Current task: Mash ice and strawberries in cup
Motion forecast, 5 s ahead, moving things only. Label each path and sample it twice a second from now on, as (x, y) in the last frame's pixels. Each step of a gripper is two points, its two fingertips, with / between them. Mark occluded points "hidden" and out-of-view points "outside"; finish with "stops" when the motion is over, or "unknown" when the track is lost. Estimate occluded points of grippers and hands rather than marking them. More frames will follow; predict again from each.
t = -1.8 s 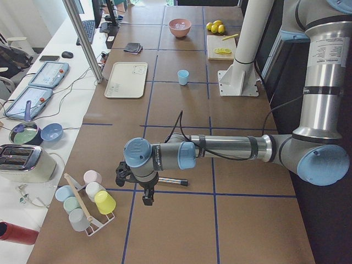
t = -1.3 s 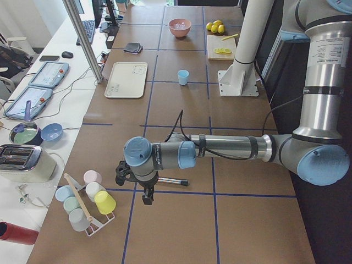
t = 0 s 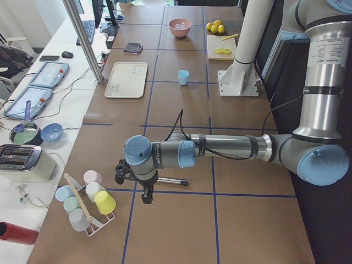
robot's right gripper: (175, 2)/outside (175, 6)/(174, 2) (178, 12)/(177, 7) (182, 15)/(180, 11) (184, 19)/(182, 16) (185, 23)/(184, 19) (186, 24)/(184, 21) (185, 25)/(183, 22) stops

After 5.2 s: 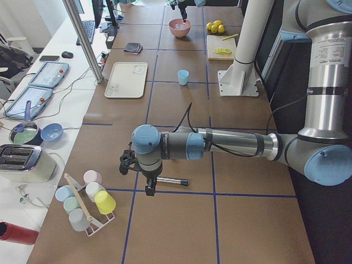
clear ice cube: (185, 23) (182, 14) (178, 12) (174, 21) (173, 34) (177, 50) (182, 65) (184, 68) hidden hidden hidden
robot's right gripper: (184, 23)/(183, 22) (184, 13)/(183, 12) (176, 8)/(175, 7) (168, 15)/(167, 14) (173, 36)/(173, 35) (179, 56)/(179, 54) (182, 66)/(182, 64) (184, 70)/(184, 68) (184, 71)/(184, 69) (183, 72)/(183, 65) (183, 72)/(183, 64)

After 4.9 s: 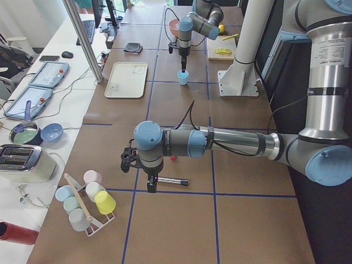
robot's left gripper: (154, 188)/(156, 168) (153, 187)/(156, 167) (152, 183)/(155, 163) (151, 178)/(154, 158) (150, 174)/(154, 155) (151, 171)/(154, 151) (150, 168)/(154, 149) stops
robot's right gripper: (183, 72)/(183, 64) (179, 66)/(179, 59) (176, 46)/(176, 40) (175, 31)/(175, 24) (177, 23)/(178, 18) (176, 24)/(178, 19) (177, 26)/(179, 20) (178, 26)/(180, 21) (179, 27)/(180, 22) (179, 28)/(181, 24) (180, 29)/(181, 25)

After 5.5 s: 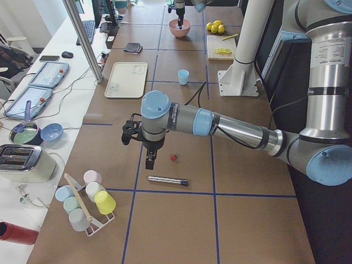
clear ice cube: (180, 28) (180, 27) (180, 29) (178, 35) (176, 41) (175, 50) (179, 65) hidden hidden hidden hidden
robot's right gripper: (180, 29)/(181, 25) (181, 29)/(181, 26) (179, 25)/(179, 24) (172, 23)/(172, 21) (171, 35)/(171, 34) (175, 52)/(176, 50) (180, 67)/(180, 66) (181, 72)/(181, 70) (181, 73)/(182, 70) (181, 73)/(182, 68) (181, 71)/(182, 65)

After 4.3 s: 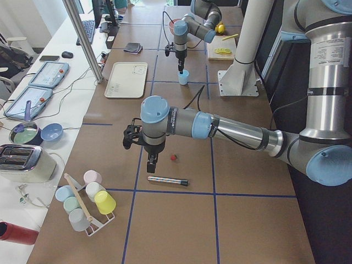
robot's right gripper: (181, 73)/(182, 69) (181, 73)/(182, 67) (178, 64)/(180, 56) (175, 44)/(176, 37) (173, 30)/(174, 23) (173, 21)/(174, 16) (172, 23)/(174, 17) (173, 25)/(175, 20) (174, 26)/(176, 21) stops

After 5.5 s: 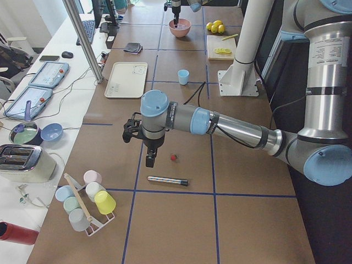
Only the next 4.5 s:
clear ice cube: (177, 28) (177, 28) (176, 27) (175, 26) (174, 24) (174, 27) (178, 45) (183, 62) (184, 68) (184, 71)
robot's right gripper: (176, 28)/(177, 24) (176, 28)/(177, 24) (176, 28)/(177, 25) (176, 27)/(177, 25) (175, 19)/(176, 17) (173, 27)/(173, 25) (179, 46)/(179, 44) (184, 63)/(184, 60) (184, 69)/(184, 67) (184, 71)/(184, 68)

